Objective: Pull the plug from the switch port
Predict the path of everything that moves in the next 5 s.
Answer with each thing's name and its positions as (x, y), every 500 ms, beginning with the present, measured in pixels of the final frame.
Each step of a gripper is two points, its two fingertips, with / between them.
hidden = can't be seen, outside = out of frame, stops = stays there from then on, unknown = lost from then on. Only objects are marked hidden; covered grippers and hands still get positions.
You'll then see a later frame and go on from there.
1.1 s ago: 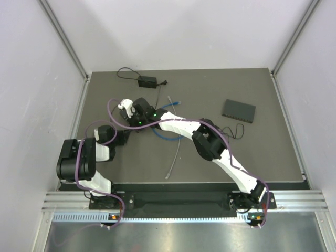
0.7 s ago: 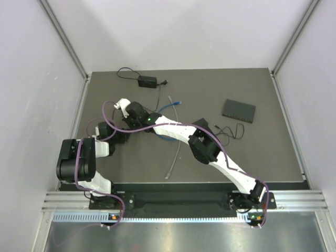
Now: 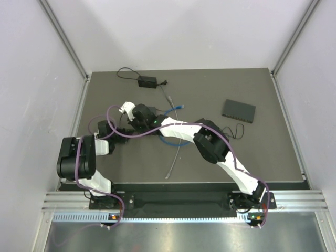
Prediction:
blue ethernet cable: (174, 126) (174, 126) (175, 126) (176, 127) (177, 127) (178, 127) (180, 127) (183, 128) stops
thin black power cord with barrel plug: (145, 108) (146, 108) (147, 107) (147, 107) (147, 107) (147, 107) (147, 107) (146, 105) (146, 97) (150, 95) (149, 96)
robot's left gripper: (132, 131)/(132, 131) (134, 129)/(134, 129) (134, 129)/(134, 129) (135, 129)/(135, 129) (135, 129)/(135, 129) (135, 130)/(135, 130) (127, 127)/(127, 127) (126, 127)/(126, 127) (130, 108)/(130, 108) (135, 91)/(138, 88) (133, 103)/(142, 96)
robot's right gripper: (136, 126)/(136, 126) (140, 128)/(143, 124) (140, 129)/(146, 120) (138, 130)/(145, 121) (139, 128)/(145, 121) (140, 128)/(146, 122) (144, 128)/(150, 122) (144, 128)/(152, 120) (172, 104)/(181, 101) (171, 110)/(179, 107) (165, 112)/(169, 111)

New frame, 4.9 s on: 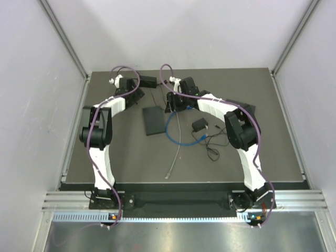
black network switch: (154, 121) (153, 121) (150, 122) (141, 124) (142, 124) (142, 124) (142, 127) (145, 134) stops
robot's left gripper: (134, 101)/(142, 94) (135, 113)/(143, 108) (128, 125)/(135, 120) (121, 136)/(128, 130) (126, 150)/(132, 143) (131, 148)/(136, 140) (131, 145)/(135, 137) (127, 136)/(132, 131) (127, 119)/(133, 115) (127, 123)/(137, 115) (149, 145)/(160, 141)
robot's right gripper: (165, 112)/(171, 111) (165, 114)/(165, 114) (160, 126)/(160, 126) (146, 128)/(146, 128) (145, 106)/(150, 103) (143, 111)/(148, 108) (148, 119)/(151, 117) (156, 130)/(159, 129) (154, 133)/(156, 132) (165, 128)/(173, 124) (186, 147)/(201, 143)

